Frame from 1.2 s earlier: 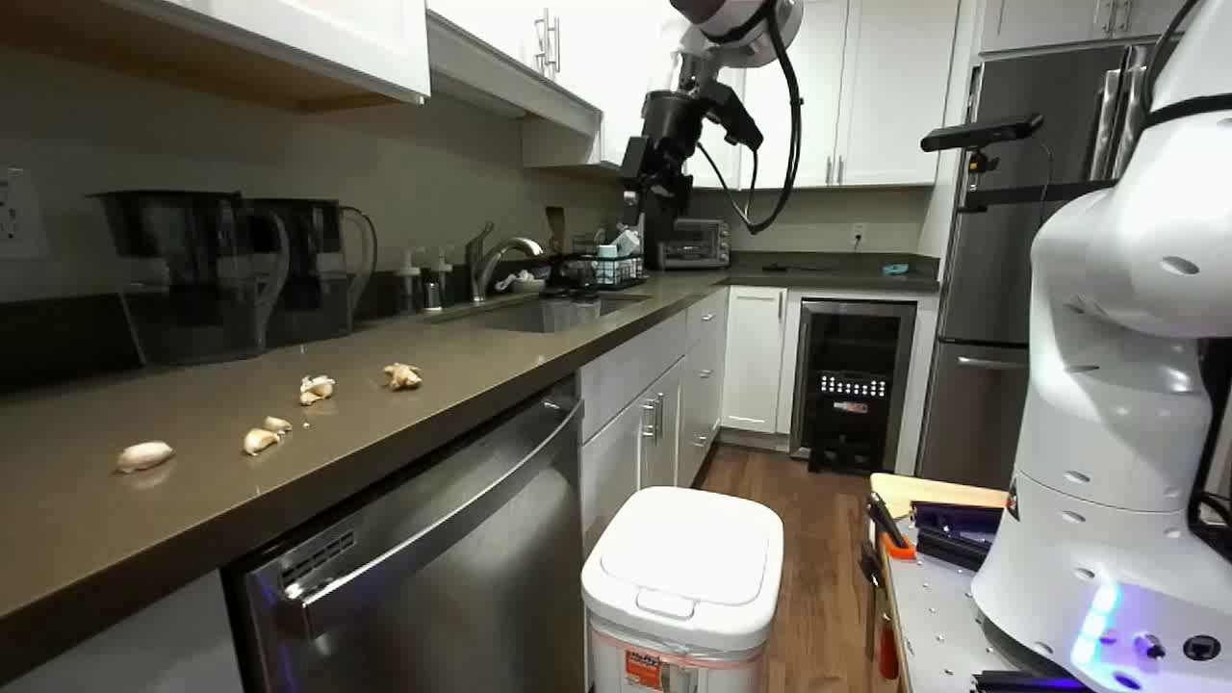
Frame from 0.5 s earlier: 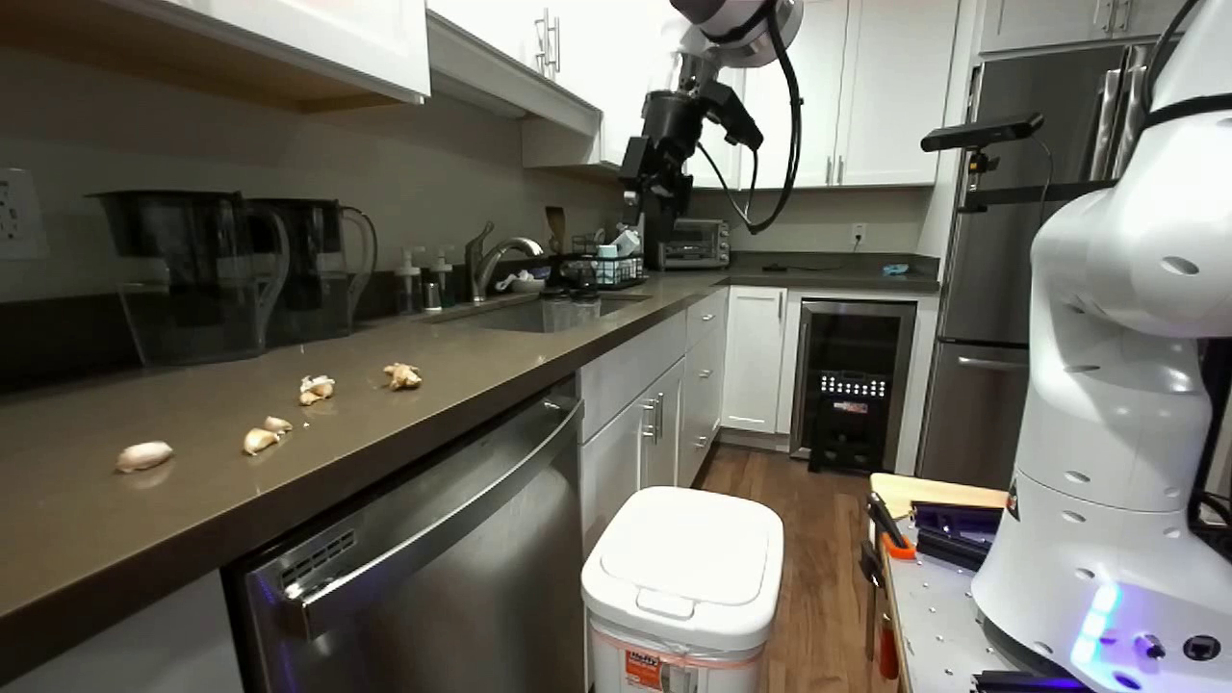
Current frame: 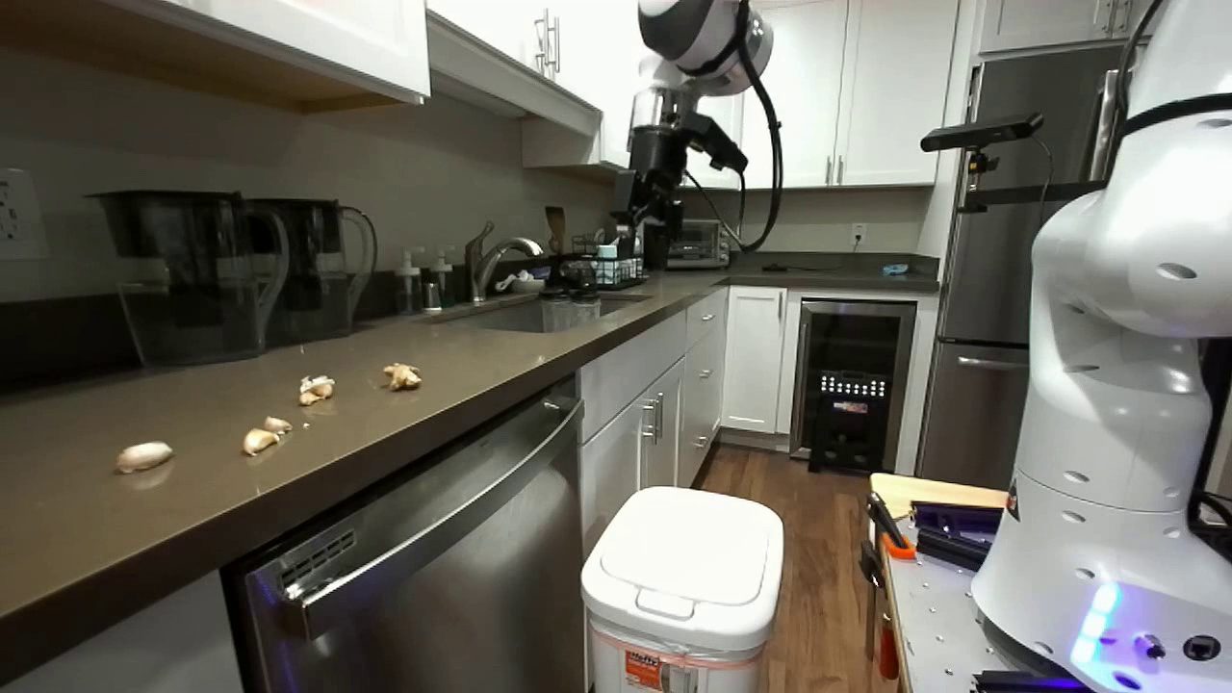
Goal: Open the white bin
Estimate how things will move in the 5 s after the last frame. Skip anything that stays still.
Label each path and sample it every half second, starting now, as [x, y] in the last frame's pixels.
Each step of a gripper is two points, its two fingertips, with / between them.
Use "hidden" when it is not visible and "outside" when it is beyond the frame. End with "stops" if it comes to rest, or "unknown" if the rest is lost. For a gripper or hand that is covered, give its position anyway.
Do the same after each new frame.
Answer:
gripper: [659, 272]/[627, 261] [652, 350]/[619, 352] [655, 408]/[623, 419] [681, 471]/[646, 485] [678, 485]/[647, 509] [661, 548]/[640, 576] [659, 579]/[654, 586] [653, 587]/[652, 588] [668, 580]/[667, 582] [667, 586]/[666, 588] [658, 597]/[658, 599]

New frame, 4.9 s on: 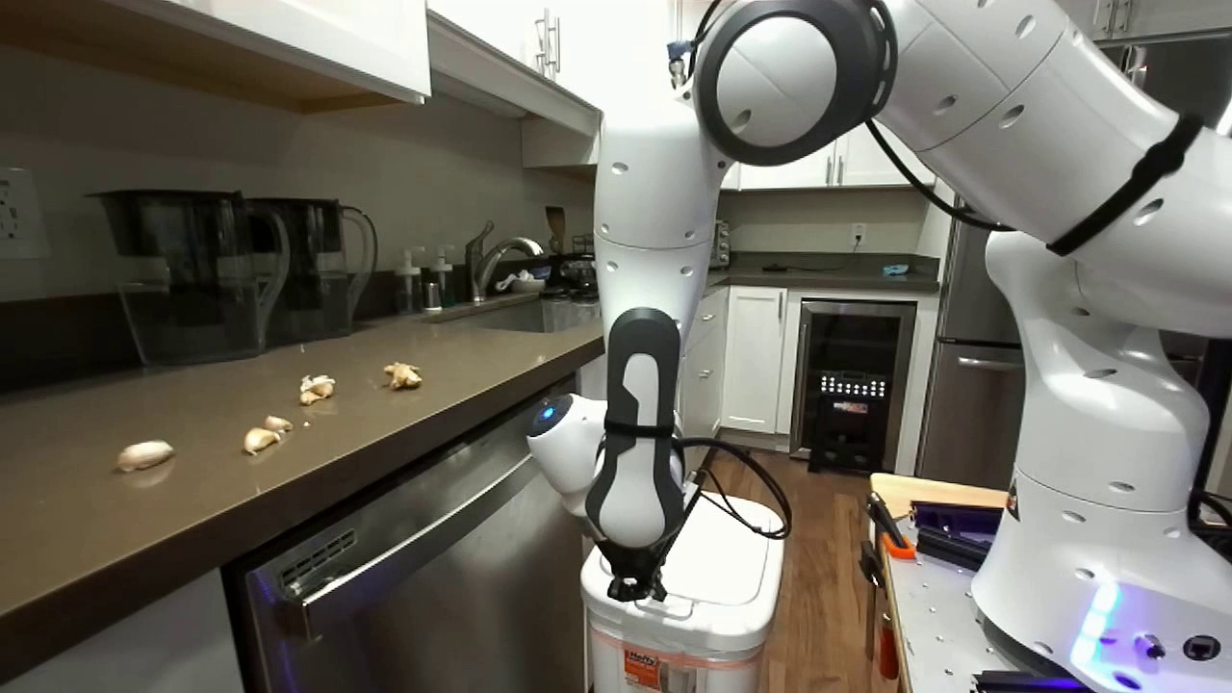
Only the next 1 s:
white bin: [681, 593] [682, 592] [685, 554]

